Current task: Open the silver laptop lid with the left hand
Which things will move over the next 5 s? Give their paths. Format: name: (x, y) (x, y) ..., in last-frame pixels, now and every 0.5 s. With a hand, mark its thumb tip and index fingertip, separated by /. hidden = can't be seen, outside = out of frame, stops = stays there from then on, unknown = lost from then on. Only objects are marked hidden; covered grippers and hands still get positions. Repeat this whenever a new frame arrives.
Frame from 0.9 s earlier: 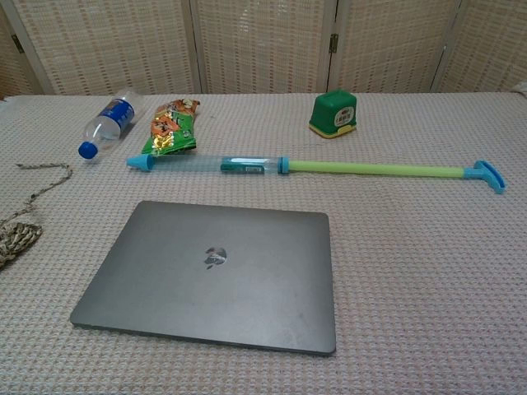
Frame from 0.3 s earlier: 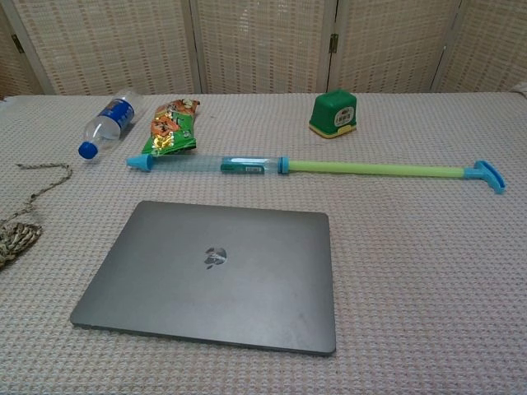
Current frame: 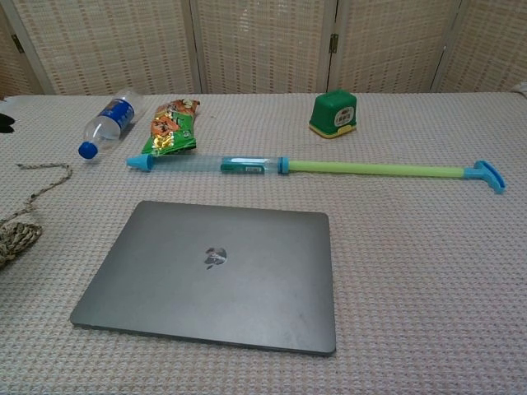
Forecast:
silver laptop: (217, 276) (217, 276) (217, 276) (217, 276) (217, 274) (220, 263) (227, 240) (233, 222) (236, 213) stops
left robot hand: (0, 222)/(14, 130) (100, 287)/(174, 188) (178, 336)/(261, 241) (191, 342)/(269, 252) (198, 343)/(269, 260) (202, 322)/(260, 256) (213, 264)/(253, 210) (225, 202)/(257, 141) (232, 172)/(266, 117) stops
right robot hand: outside outside outside outside outside outside outside outside (525, 261)/(467, 214) (390, 260)/(325, 235) (340, 270)/(282, 252)

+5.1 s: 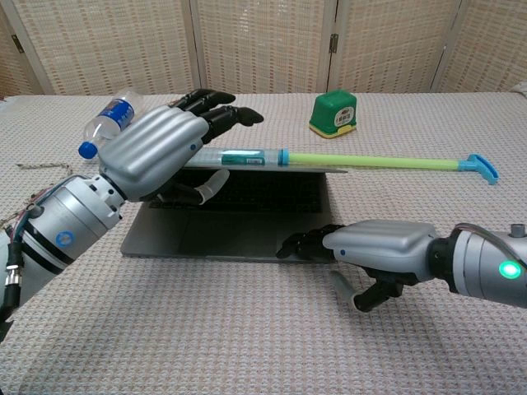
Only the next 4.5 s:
silver laptop: (231, 211) (227, 205) (228, 190) (228, 166) (226, 152) (227, 142) stops
left robot hand: (228, 171)/(263, 119) (222, 162)/(257, 111) (221, 133)/(252, 81) (217, 88)/(244, 28) (200, 74)/(217, 5) (168, 58)/(177, 0) (152, 60)/(152, 1) (131, 72)/(136, 4) (61, 99)/(68, 18) outside
right robot hand: (333, 272)/(276, 255) (322, 272)/(270, 256) (319, 271)/(267, 254) (315, 267)/(264, 251) (311, 263)/(261, 248) (310, 261)/(261, 247) (315, 253)/(264, 238) (366, 213)/(305, 194) (500, 151)/(422, 123) outside

